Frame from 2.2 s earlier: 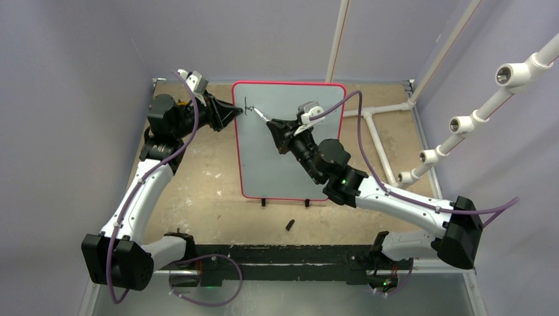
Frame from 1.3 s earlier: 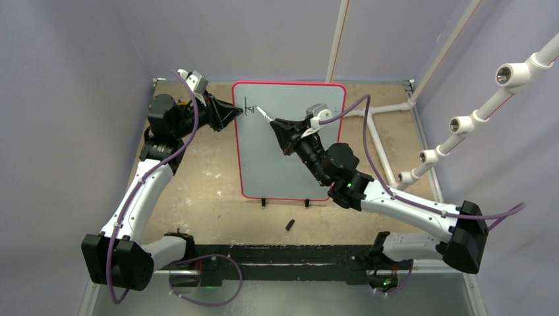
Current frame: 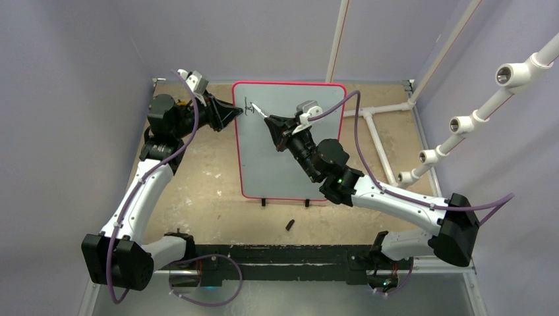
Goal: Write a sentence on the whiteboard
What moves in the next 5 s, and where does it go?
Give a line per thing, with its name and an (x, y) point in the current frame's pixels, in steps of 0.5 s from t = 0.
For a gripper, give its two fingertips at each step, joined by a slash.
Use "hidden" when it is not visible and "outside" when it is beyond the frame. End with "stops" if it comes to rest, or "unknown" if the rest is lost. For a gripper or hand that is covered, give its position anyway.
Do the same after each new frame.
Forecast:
white marker pen: (263, 114) (265, 116) (267, 118) (270, 116) (266, 121) (267, 121) (273, 119) (274, 121) (280, 122) stops
robot's right gripper: (268, 115)/(269, 115) (268, 116)/(269, 115) (273, 119)/(274, 119) (275, 118)/(276, 117) (272, 123)/(273, 123) (275, 120)/(276, 120) (279, 118)/(280, 117) (279, 123)/(280, 123) (287, 123)/(288, 123) (283, 121)/(285, 121) (283, 125)/(284, 124)

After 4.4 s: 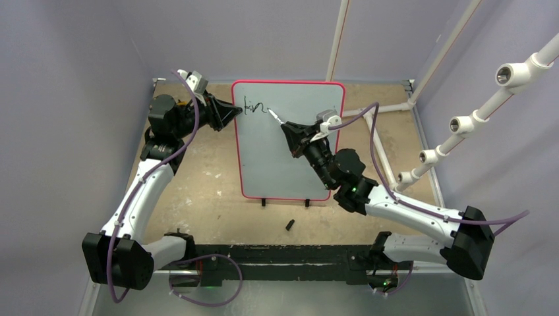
robot's right gripper: (284, 122)/(286, 121) (282, 124)/(283, 123) (285, 125)/(286, 124) (290, 117)/(291, 116) (289, 118)/(290, 117) (287, 125)/(288, 124) (288, 127)/(289, 126) (297, 125)/(298, 124) (291, 126)/(292, 126) (293, 122)/(294, 122) (294, 122)/(296, 121)

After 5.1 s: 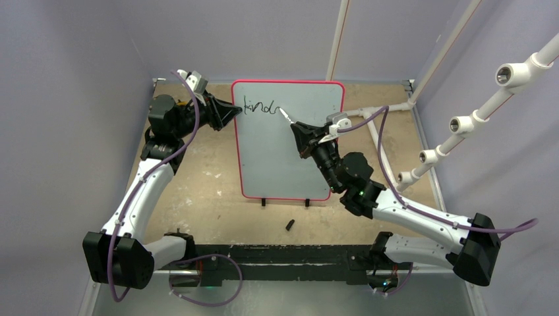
robot's right gripper: (294, 122)/(296, 121) (294, 125)/(295, 125) (296, 130)/(297, 130) (294, 129)/(296, 128) (301, 125)/(303, 125) (298, 124)/(299, 123) (296, 126)/(298, 125) (298, 128)/(299, 128) (303, 128)/(305, 128) (305, 126)/(306, 125) (302, 123)/(303, 123)

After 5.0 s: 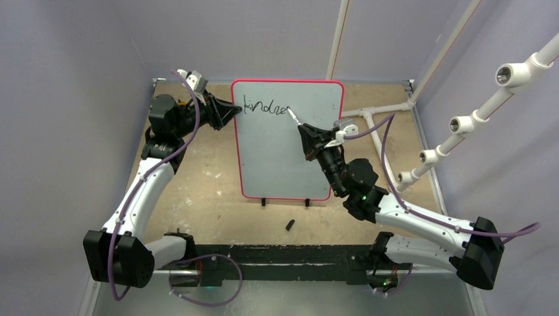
white marker pen: (297, 121) (299, 124) (298, 127) (302, 123) (302, 121) (302, 123) (303, 125) (304, 127) (301, 128) (307, 126) (315, 124)
robot's right gripper: (301, 123)/(303, 123) (305, 128)/(306, 127) (303, 130)/(304, 130) (305, 126)/(306, 125) (308, 124)/(309, 124) (307, 124)/(308, 124) (307, 126)/(308, 126) (310, 128)/(311, 128) (307, 130)/(308, 130) (309, 128)/(310, 128) (321, 127)/(323, 126)

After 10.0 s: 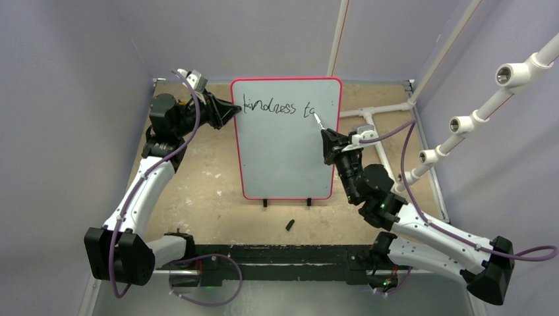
white marker pen: (321, 126) (320, 123) (301, 127) (263, 138) (254, 135) (256, 135) (259, 137) (259, 136) (257, 139) (252, 147) (259, 137)
robot's right gripper: (325, 128)/(326, 128) (324, 126)/(326, 125) (300, 132)/(301, 131) (266, 139)/(267, 138) (257, 135)/(259, 134) (260, 137)/(262, 136) (264, 137)/(265, 136) (263, 137)/(264, 137) (262, 140)/(263, 139) (255, 147)/(256, 146) (265, 139)/(266, 138)

